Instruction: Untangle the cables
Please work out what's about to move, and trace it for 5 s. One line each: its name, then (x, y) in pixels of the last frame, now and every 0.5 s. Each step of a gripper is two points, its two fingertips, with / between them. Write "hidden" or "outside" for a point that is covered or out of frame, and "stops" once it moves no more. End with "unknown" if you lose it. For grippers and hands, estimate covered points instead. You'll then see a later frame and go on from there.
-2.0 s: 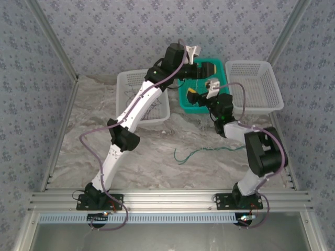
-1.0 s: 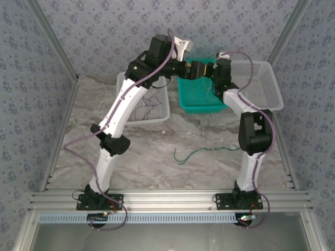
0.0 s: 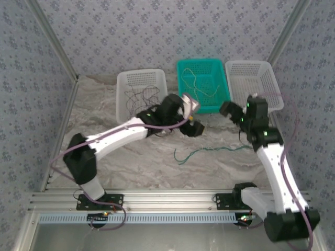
white cable: (203, 135) (203, 135) (203, 135) (198, 137) (184, 140) (180, 140) (178, 138) (168, 132) (153, 128) (136, 119) (77, 104)
white cable: (204, 139) (204, 139) (204, 139) (197, 139) (182, 140) (179, 140) (179, 138) (180, 133) (185, 131) (188, 128) (198, 123)
green cable: (207, 151) (207, 151) (207, 151) (197, 146) (180, 146) (176, 145) (179, 141) (184, 136) (184, 133) (191, 132) (205, 137)
green cable: (214, 151) (214, 151) (214, 151) (202, 147) (184, 148) (181, 147) (183, 144) (187, 139) (188, 137) (192, 135) (205, 141)
robot's left gripper: (192, 119)/(203, 128) (197, 144)/(207, 147) (203, 145)/(203, 145) (200, 131)/(200, 131) (188, 130)/(188, 130) (177, 128)/(177, 128) (178, 126)/(178, 126) (142, 126)/(142, 126) (112, 121)/(112, 121) (82, 107)/(82, 107) (87, 92)/(87, 92)
robot's right gripper: (225, 106)/(241, 117) (224, 128)/(239, 140) (223, 128)/(238, 139) (199, 139)/(214, 136) (181, 144)/(192, 137) (187, 145)/(200, 136) (181, 149)/(188, 143) (181, 134)/(182, 133) (190, 133)/(191, 133) (194, 132)/(195, 132) (196, 136)/(212, 137)

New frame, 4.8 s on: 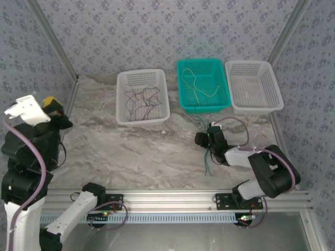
white cable: (58, 107) (107, 98) (147, 104) (175, 80) (203, 57) (206, 68) (209, 86) (211, 90) stops
white cable: (198, 123) (198, 123) (198, 123) (198, 123) (198, 123) (198, 123) (198, 123) (198, 123) (198, 123) (197, 121) (189, 124)
robot's left gripper: (54, 97)/(54, 97) (111, 90)/(111, 90) (144, 94)/(144, 94) (139, 96)/(140, 96) (132, 111)/(146, 120) (131, 119)/(144, 129) (133, 120)/(146, 128) (147, 122)/(159, 129) (159, 126)/(171, 134) (145, 123)/(161, 125) (159, 117)/(168, 112)
robot's right gripper: (199, 135)/(209, 138) (187, 128)/(202, 123) (155, 130)/(165, 114) (154, 117)/(155, 117) (192, 55)/(192, 54) (207, 45)/(208, 45) (201, 74)/(216, 82) (209, 102)/(226, 109) (202, 127)/(211, 129) (203, 123)/(203, 123) (195, 123)/(196, 123)

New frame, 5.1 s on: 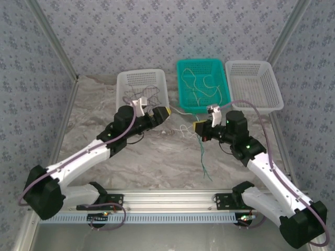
white cable: (186, 124) (174, 121) (165, 120) (169, 122) (155, 122) (130, 116) (103, 108) (98, 108) (142, 112) (147, 109) (166, 80)
green cable: (200, 140) (189, 140) (179, 150) (183, 148) (184, 151) (192, 146) (203, 142) (203, 143) (199, 143) stops
green cable: (202, 144) (191, 145) (182, 153) (185, 152) (187, 154) (194, 150) (205, 147) (204, 147) (199, 147) stops
robot's left gripper: (161, 117)/(170, 111) (173, 109)/(173, 109) (163, 102)/(163, 102) (167, 105)/(167, 105) (157, 102)/(157, 102) (97, 93)/(97, 93) (72, 93)/(72, 93) (97, 91)/(97, 91) (135, 90)/(135, 90) (149, 90)/(149, 90) (133, 93)/(143, 97)
robot's right gripper: (193, 124)/(194, 124) (187, 128)/(187, 128) (207, 141)/(209, 141) (174, 155)/(183, 146) (174, 149)/(179, 144) (188, 144)/(189, 144) (203, 139)/(205, 139) (192, 136)/(206, 133) (165, 131)/(177, 118) (145, 128)/(148, 121) (158, 105)/(159, 104)

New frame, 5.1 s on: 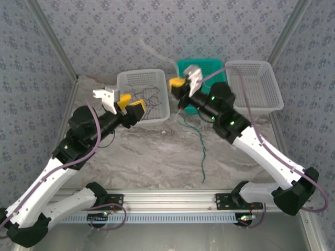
white cable: (170, 73) (184, 80) (197, 87) (202, 89) stops
green cable: (199, 143) (199, 143) (199, 143) (199, 143) (199, 143) (198, 145) (196, 145) (193, 145) (185, 145) (185, 148) (185, 149)
green cable: (199, 147) (199, 147) (199, 147) (199, 147) (199, 147) (198, 149) (195, 149) (193, 149) (185, 150) stops
robot's left gripper: (131, 96)/(143, 101) (128, 105)/(140, 109) (133, 111)/(145, 114) (145, 120)/(155, 121) (147, 121)/(158, 122) (144, 123)/(155, 123) (148, 125)/(158, 123) (160, 121)/(168, 119) (164, 119)/(164, 119) (168, 120)/(168, 120) (169, 120)/(169, 120)
robot's right gripper: (170, 82)/(171, 82) (204, 53)/(206, 53) (202, 77)/(219, 83) (205, 126)/(223, 131) (196, 143)/(212, 144) (198, 137)/(199, 137) (193, 137)/(194, 136) (187, 136)/(188, 136) (182, 138)/(193, 134) (177, 114)/(190, 117) (172, 110)/(177, 114)

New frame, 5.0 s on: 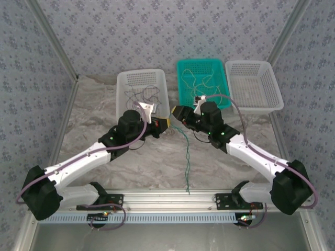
green cable: (185, 149) (186, 147) (175, 139) (185, 126) (201, 132) (222, 143) (228, 132) (239, 93) (237, 73) (244, 78) (255, 86)
green cable: (184, 152) (186, 152) (169, 143) (163, 129) (141, 124) (139, 128) (163, 136) (179, 141) (184, 141) (184, 139) (182, 137)
robot's left gripper: (169, 120)/(169, 120) (169, 120)/(169, 120) (154, 116)/(154, 116) (146, 118)/(146, 118) (120, 119)/(120, 119) (113, 120)/(113, 120) (152, 128)/(152, 128) (170, 128)/(170, 128) (173, 126)/(173, 126) (172, 123)/(172, 123) (171, 123)/(171, 123)
robot's right gripper: (172, 110)/(177, 114) (171, 111)/(171, 111) (214, 102)/(215, 102) (234, 108)/(234, 108) (249, 116)/(249, 116) (268, 121)/(268, 121) (262, 105)/(262, 105) (270, 57)/(270, 58) (251, 4)/(251, 4) (255, 33)/(255, 33) (254, 77)/(255, 77)

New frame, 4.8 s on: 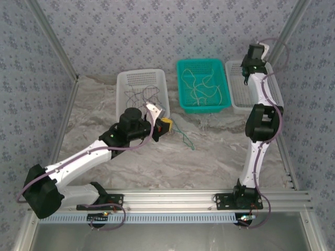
green cable: (252, 84) (259, 90) (260, 91) stops
green cable: (183, 136) (181, 138) (179, 133) (178, 129) (170, 115) (171, 116) (173, 113) (171, 116) (183, 103) (208, 83) (232, 82)
robot's left gripper: (172, 123)/(172, 123) (169, 124)/(169, 124) (168, 124)/(168, 124) (165, 122)/(165, 122) (157, 108)/(157, 108) (160, 109)/(160, 109) (157, 108)/(157, 108) (130, 102)/(130, 102) (141, 104)/(143, 104) (137, 104)/(145, 108) (140, 116)/(153, 130)
robot's right gripper: (255, 61)/(256, 61) (244, 85)/(249, 90) (243, 64)/(255, 76) (218, 73)/(233, 81) (197, 125)/(211, 122) (172, 125)/(188, 120) (182, 113)/(182, 113) (198, 119)/(199, 118) (213, 112)/(214, 112) (239, 88)/(239, 88) (262, 93)/(262, 93)

